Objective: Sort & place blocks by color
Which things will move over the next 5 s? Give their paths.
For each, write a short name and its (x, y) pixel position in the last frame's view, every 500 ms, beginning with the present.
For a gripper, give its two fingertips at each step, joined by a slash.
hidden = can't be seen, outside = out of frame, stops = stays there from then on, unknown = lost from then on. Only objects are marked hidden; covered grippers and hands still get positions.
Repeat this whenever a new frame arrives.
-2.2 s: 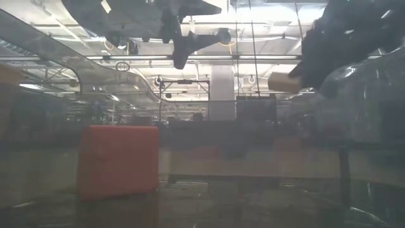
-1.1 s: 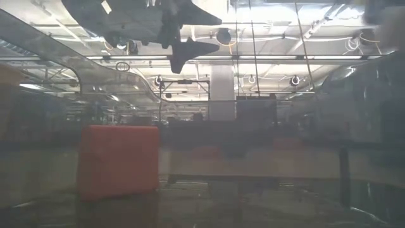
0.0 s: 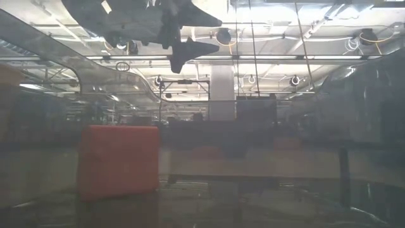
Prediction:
robot's left gripper: (219, 48)/(221, 25) (202, 85)/(209, 65) (154, 129)/(169, 123) (128, 116)/(141, 113) (92, 117)/(110, 118) (102, 116)/(122, 112) (103, 117)/(123, 112) (80, 120)/(102, 118) (79, 133)/(100, 130) (78, 146)/(98, 141) (73, 149)/(93, 145)
robot's right gripper: outside outside outside/(316, 33) (290, 37)/(285, 52) (286, 44)/(282, 54) stops

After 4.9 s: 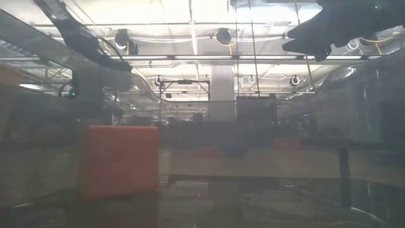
robot's left gripper: (74, 149)/(94, 145) (72, 147)/(89, 144) (80, 146)/(91, 144) (91, 148)/(102, 146) (114, 144)/(124, 140) (142, 126)/(151, 120) (176, 87)/(181, 79) (178, 102)/(184, 95) (179, 114)/(187, 103) (178, 115)/(194, 91) (188, 98)/(198, 75)

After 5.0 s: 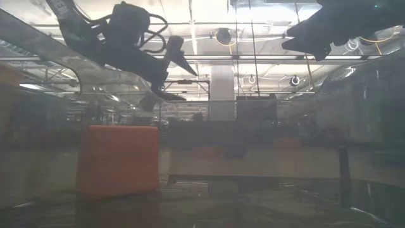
robot's left gripper: (188, 98)/(198, 75) (195, 92)/(205, 72) (201, 74)/(207, 58) (203, 69)/(207, 57) (210, 53)/(210, 53) (210, 40)/(210, 38) (210, 38)/(210, 36) (209, 60)/(209, 49) (208, 65)/(209, 54) (209, 60)/(209, 49) (209, 56)/(209, 44)
robot's right gripper: (286, 41)/(282, 52) (286, 40)/(282, 51) (286, 40)/(282, 51) (286, 40)/(282, 51) (286, 40)/(282, 51) (286, 40)/(282, 51) (285, 38)/(282, 50) (284, 34)/(281, 46) (286, 9)/(280, 29) (274, 16)/(271, 36) (267, 55)/(273, 61)

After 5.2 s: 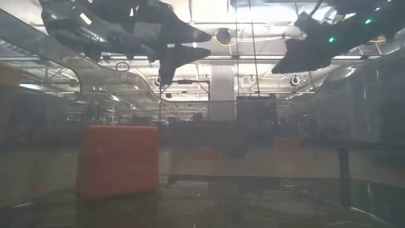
red block: (288, 144) (288, 144) (288, 144) (288, 144) (288, 144) (288, 144) (288, 144) (288, 144) (284, 135) (273, 100) (260, 52)
robot's left gripper: (210, 52)/(210, 38) (211, 47)/(210, 33) (211, 48)/(210, 34) (210, 52)/(209, 39) (209, 55)/(209, 43) (209, 55)/(209, 43) (209, 57)/(209, 45) (209, 57)/(209, 45) (209, 57)/(209, 45) (209, 59)/(210, 47) (208, 61)/(210, 51)
robot's right gripper: (272, 76)/(280, 76) (281, 112)/(288, 113) (282, 127)/(288, 127) (278, 125)/(285, 128) (279, 128)/(286, 130) (277, 134)/(281, 132) (283, 147)/(283, 141) (285, 156)/(285, 152) (284, 151)/(284, 150) (271, 117)/(271, 117) (252, 39)/(251, 42)

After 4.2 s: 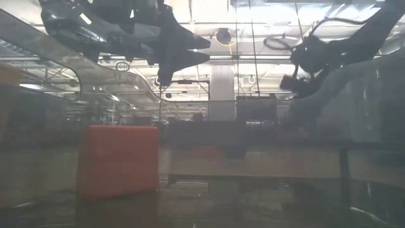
red block: (281, 129) (268, 81) (255, 33) (250, 18) (234, 12) (225, 11) (219, 12) (218, 14) (214, 13) hidden hidden
robot's left gripper: (209, 57)/(209, 45) (208, 62)/(210, 51) (209, 55)/(211, 45) (208, 46)/(209, 29) (217, 25)/(222, 8) (220, 20)/(224, 5) (220, 20)/(223, 11) (221, 21)/(223, 13) (221, 20)/(223, 9) outside outside
robot's right gripper: (278, 139)/(278, 138) (259, 85)/(259, 87) (248, 30)/(247, 32) (243, 20)/(242, 23) (225, 9)/(224, 12) (210, 8)/(209, 11) (210, 7)/(209, 10) (211, 11)/(208, 21) (244, 28)/(238, 41) (252, 62)/(251, 76) (300, 109)/(302, 124)

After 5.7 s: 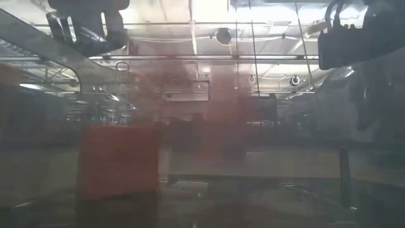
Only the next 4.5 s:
red block: (196, 104) (268, 179) stops
robot's left gripper: outside outside outside (201, 37)/outside (213, 61)/(214, 17) (214, 61)/(215, 18) (214, 59)/(215, 15) (217, 47)/outside (238, 58)/(248, 26) (238, 79)/(249, 55)
robot's right gripper: (354, 127)/(352, 141) (364, 130)/(361, 142) (385, 139)/(380, 150) (390, 147)/(346, 143) outside/(351, 156) outside/(352, 170) (392, 183)/(363, 177) (358, 169)/(346, 169) (317, 134)/(310, 135) (276, 90)/(273, 89)

